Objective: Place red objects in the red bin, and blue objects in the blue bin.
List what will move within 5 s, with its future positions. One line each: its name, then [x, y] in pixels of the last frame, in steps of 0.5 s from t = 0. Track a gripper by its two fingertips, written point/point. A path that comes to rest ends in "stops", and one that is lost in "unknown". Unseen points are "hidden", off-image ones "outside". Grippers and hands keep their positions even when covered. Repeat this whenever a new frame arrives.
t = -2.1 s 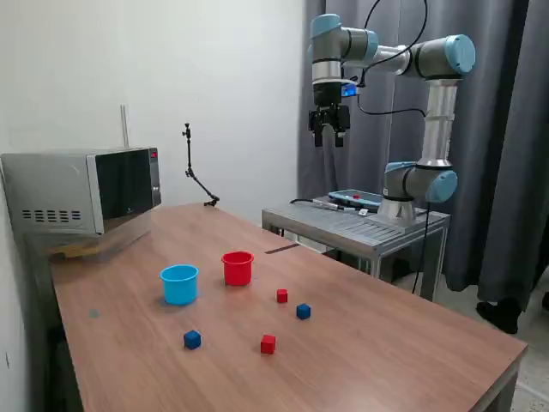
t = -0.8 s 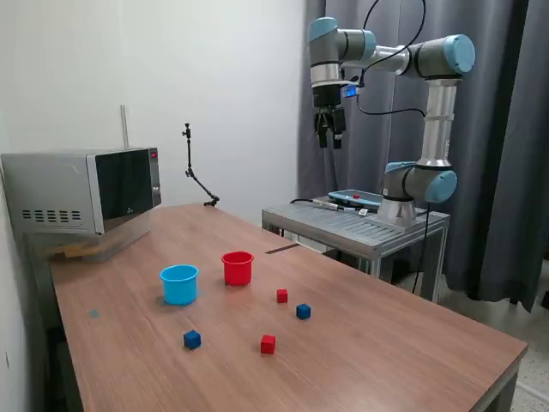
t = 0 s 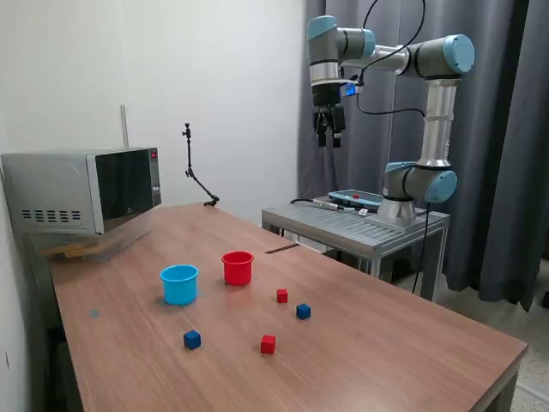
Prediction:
gripper: [323, 146]/[337, 147] [324, 147]/[337, 148] [324, 147]/[337, 148] [323, 146]/[337, 147] [323, 146]/[336, 147] [323, 146]/[337, 147] [323, 147]/[336, 148] [319, 161]/[332, 164] [314, 174]/[331, 178] [317, 200]/[336, 206] [314, 224]/[330, 232]

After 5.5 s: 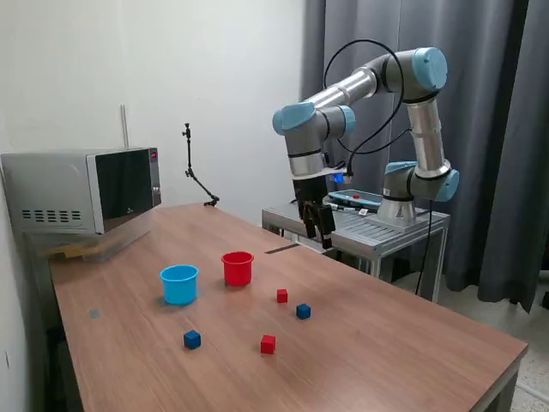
gripper: [313, 237]/[327, 247] [304, 247]/[316, 257] [298, 262]/[310, 273] [295, 276]/[307, 288] [289, 286]/[301, 299] [279, 285]/[289, 298] [275, 281]/[282, 296] [274, 283]/[281, 298] [279, 284]/[286, 299] stops

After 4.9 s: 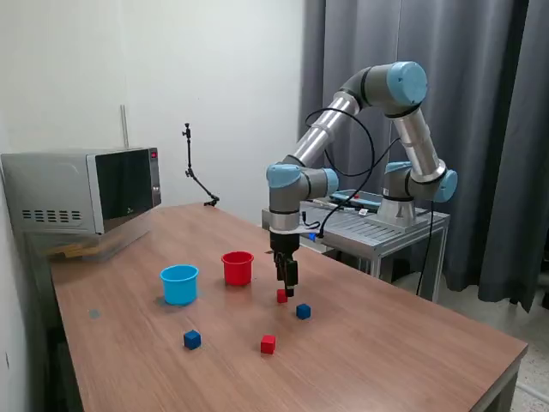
red cube: [282, 295] [282, 295] [282, 295] [282, 295] [282, 295] [282, 295] [282, 295] [282, 296] [282, 296] [280, 294] [261, 267]
gripper: [281, 281]/[289, 296] [281, 285]/[290, 300] [283, 288]/[291, 303] [283, 288]/[291, 304] [283, 288]/[291, 304] [283, 287]/[290, 303] [279, 285]/[287, 301] [280, 285]/[287, 301] [284, 297]/[284, 297] [283, 296]/[283, 296] [262, 268]/[262, 268]

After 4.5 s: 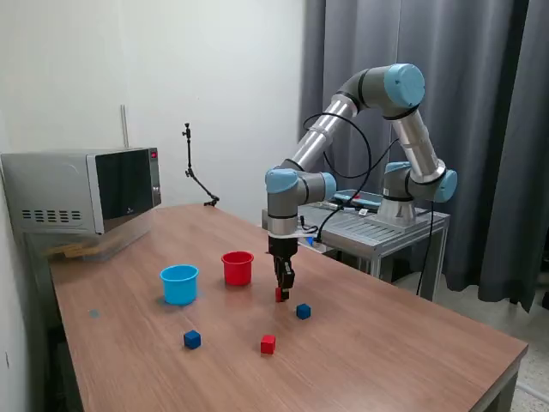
red cube: [280, 294] [261, 267] [242, 249] [241, 247] [241, 247] [241, 247] hidden hidden hidden hidden hidden
gripper: [283, 296]/[283, 296] [262, 268]/[262, 268] [244, 252]/[244, 252] [243, 250]/[243, 250] [243, 249]/[243, 249] [243, 249]/[243, 249] [244, 250]/[244, 250] [246, 240]/[244, 251] [267, 239]/[275, 251] [282, 256]/[288, 270] [298, 282]/[299, 300]

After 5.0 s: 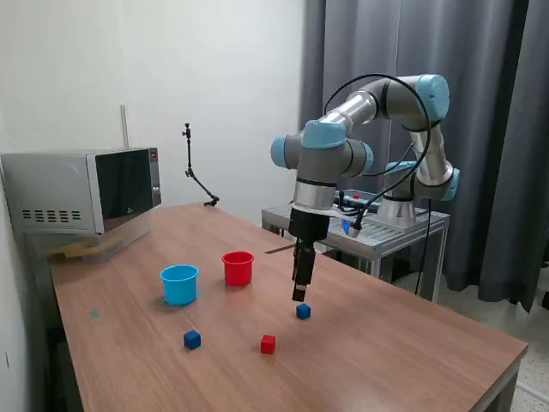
gripper: [298, 282]/[299, 300] [315, 305]/[317, 328] [303, 315]/[302, 339] [288, 316]/[287, 340] [286, 328]/[285, 353] [281, 329]/[279, 354] [275, 327]/[272, 351] stops

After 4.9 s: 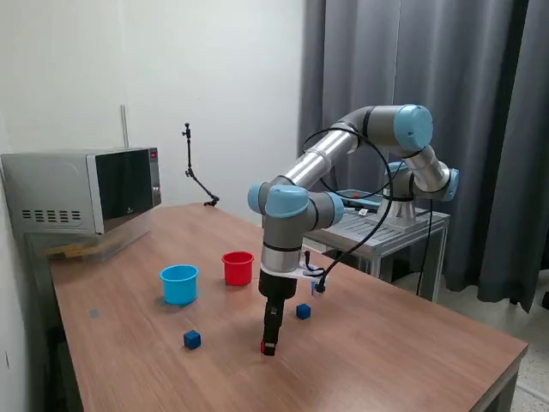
red cube: [268, 344] [268, 344] [268, 346] [266, 345] [247, 293] [248, 251] [256, 232] [261, 227] [256, 227] [252, 232] [249, 241]
gripper: [274, 328]/[270, 353] [274, 328]/[270, 353] [271, 345]/[271, 345] [271, 345]/[271, 345] [249, 302]/[249, 302] [249, 251]/[249, 251] [259, 229]/[259, 229] [265, 229]/[265, 229] [258, 228]/[258, 228] [251, 230]/[251, 230] [250, 244]/[250, 244]

